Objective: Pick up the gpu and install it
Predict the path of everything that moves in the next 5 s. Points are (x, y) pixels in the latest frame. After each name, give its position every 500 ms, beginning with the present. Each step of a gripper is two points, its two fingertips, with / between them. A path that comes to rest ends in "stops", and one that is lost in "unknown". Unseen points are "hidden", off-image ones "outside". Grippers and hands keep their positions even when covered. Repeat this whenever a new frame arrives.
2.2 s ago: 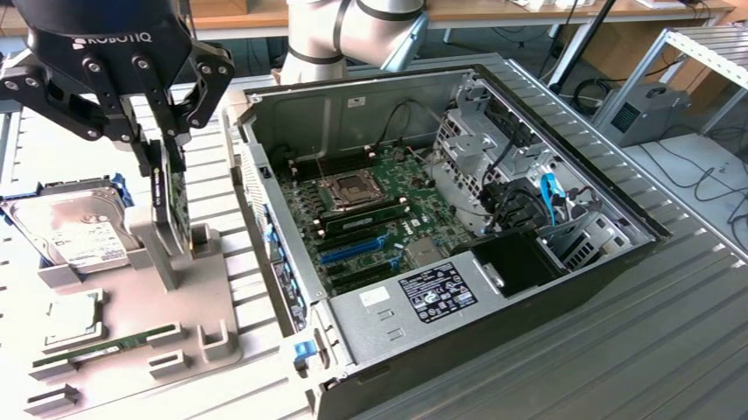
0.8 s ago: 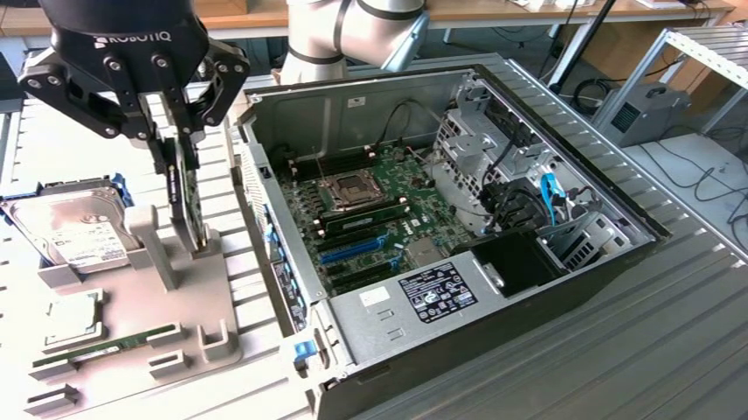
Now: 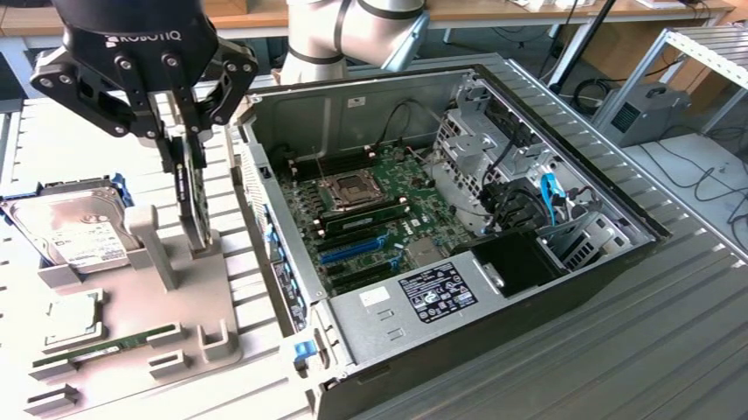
graphics card: (188, 186) (193, 183) (199, 180) (204, 177) (209, 175) (215, 173) (220, 171) (226, 170) (233, 168) (240, 166) (245, 165)
gripper: (199, 163)/(178, 166) (204, 162)/(183, 165) (209, 161)/(189, 164) (215, 160)/(195, 163) (220, 159)/(200, 162) (225, 158)/(205, 161) (231, 157)/(211, 160) (236, 156)/(217, 159) (243, 155)/(224, 158) (249, 154)/(229, 157) (254, 153)/(235, 155)

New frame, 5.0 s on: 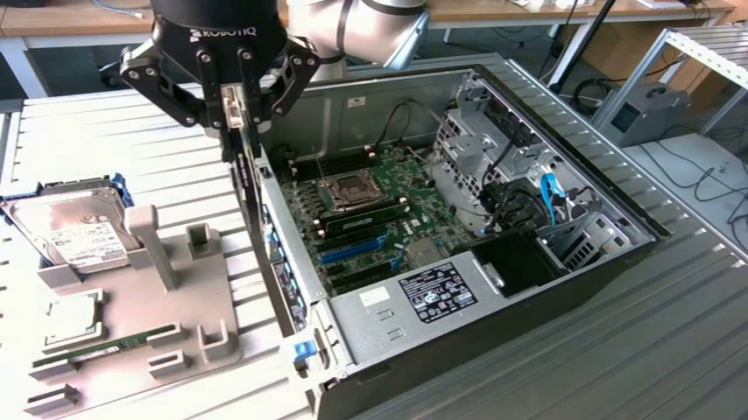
graphics card: (245, 165) (252, 164) (258, 163) (264, 162) (269, 162) (275, 162) (280, 161) (284, 161) (288, 161) (292, 160) (296, 160)
gripper: (254, 153)/(235, 155) (261, 151)/(243, 154) (267, 150)/(249, 153) (272, 149)/(254, 152) (277, 148)/(259, 151) (281, 148)/(263, 150) (287, 146)/(269, 149) (292, 146)/(274, 148) (295, 145)/(277, 148) (299, 144)/(281, 147) (302, 144)/(284, 146)

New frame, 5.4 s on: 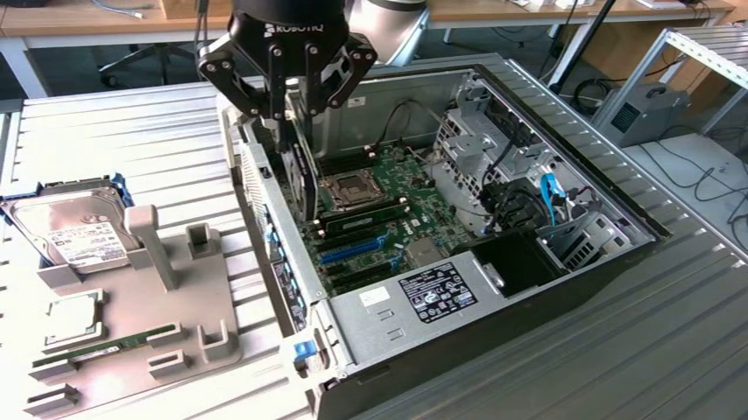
graphics card: (299, 160) (303, 160) (306, 160) (311, 159) (315, 159) (319, 158) (323, 158) (327, 158) (331, 158) (336, 157) (340, 156)
gripper: (304, 143)/(287, 146) (308, 142)/(291, 145) (311, 142)/(293, 145) (315, 141)/(298, 144) (319, 140)/(302, 143) (323, 140)/(306, 142) (327, 139)/(311, 141) (331, 138)/(315, 141) (335, 138)/(319, 140) (340, 137)/(324, 139) (343, 136)/(327, 139)

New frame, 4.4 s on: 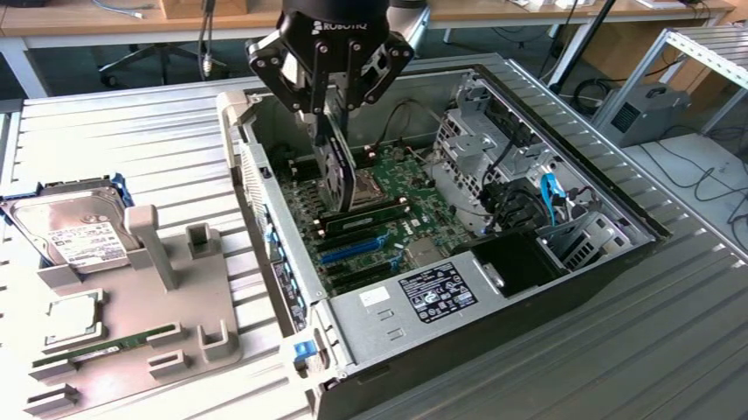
graphics card: (335, 157) (340, 157) (344, 156) (348, 155) (353, 155) (358, 154) (363, 154) (367, 153) (370, 153) (375, 153) (380, 153)
gripper: (339, 137)/(323, 139) (343, 136)/(327, 139) (346, 136)/(330, 138) (350, 135)/(335, 138) (355, 134)/(339, 137) (361, 134)/(345, 136) (364, 133)/(349, 136) (369, 133)/(354, 135) (373, 132)/(358, 134) (377, 131)/(362, 134) (382, 131)/(367, 133)

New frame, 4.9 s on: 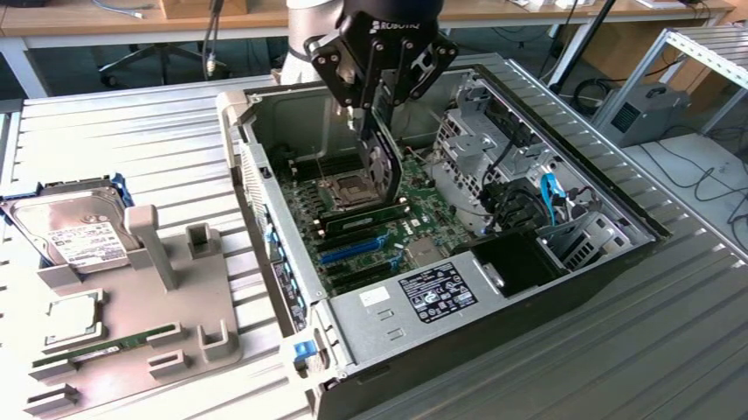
graphics card: (380, 153) (381, 154) (382, 157) (382, 162) (383, 165) (384, 168) (386, 171) (387, 174) (391, 176) (396, 178) (402, 180)
gripper: (381, 131)/(366, 133) (384, 131)/(369, 133) (384, 135)/(369, 137) (385, 140)/(370, 142) (386, 143)/(372, 145) (387, 147)/(373, 150) (388, 152)/(375, 154) (390, 155)/(376, 157) (391, 158)/(377, 160) (392, 161)/(378, 163) (393, 164)/(380, 167)

